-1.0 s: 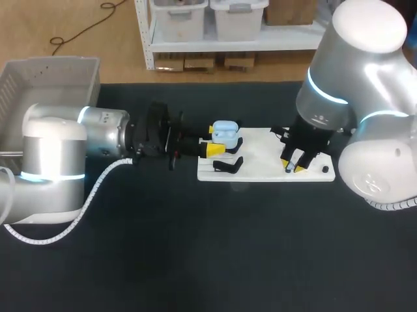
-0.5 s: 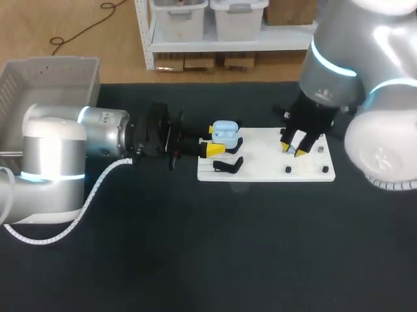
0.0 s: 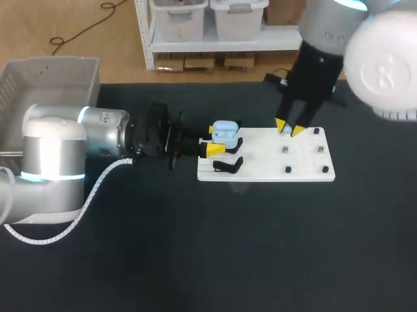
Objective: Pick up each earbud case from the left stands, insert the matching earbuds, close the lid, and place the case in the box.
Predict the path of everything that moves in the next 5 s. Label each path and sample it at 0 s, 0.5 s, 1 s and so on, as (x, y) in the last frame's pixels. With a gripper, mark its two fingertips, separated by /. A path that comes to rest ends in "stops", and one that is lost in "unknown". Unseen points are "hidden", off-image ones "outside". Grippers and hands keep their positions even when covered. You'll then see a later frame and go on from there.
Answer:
light blue earbud: (286, 130) (257, 123) (246, 122) (235, 121) (226, 123) (221, 129) (221, 129) (221, 129) (221, 129) (221, 130) (220, 133)
robot's right gripper: (285, 132)/(293, 135) (255, 124)/(263, 126) (252, 124)/(260, 125) (233, 121)/(241, 121) (222, 124)/(230, 123) (217, 131)/(225, 130) (216, 133)/(224, 132) (216, 130)/(224, 129) (217, 129)/(225, 128) (217, 132)/(225, 130) (204, 131)/(230, 126)

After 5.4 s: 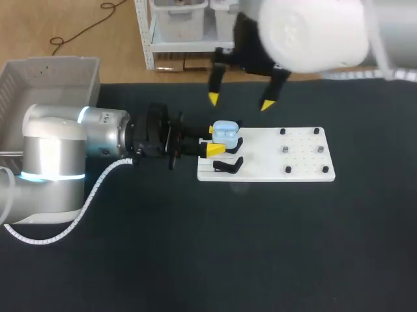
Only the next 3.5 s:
light blue earbud case: (225, 135) (225, 135) (225, 135) (225, 137) (224, 136) (222, 131) (220, 111) (177, 87)
robot's left gripper: (225, 137)/(224, 146) (225, 137)/(224, 146) (225, 137)/(224, 146) (225, 137)/(224, 146) (225, 137)/(224, 146) (223, 130)/(222, 138) (219, 111)/(219, 119) (176, 87)/(178, 96)
robot's right gripper: (217, 104)/(259, 109) (233, 107)/(273, 117) (231, 120)/(271, 129) (231, 127)/(272, 135) (233, 112)/(273, 121) (264, 118)/(306, 126) (286, 125)/(327, 130) (287, 126)/(328, 131)

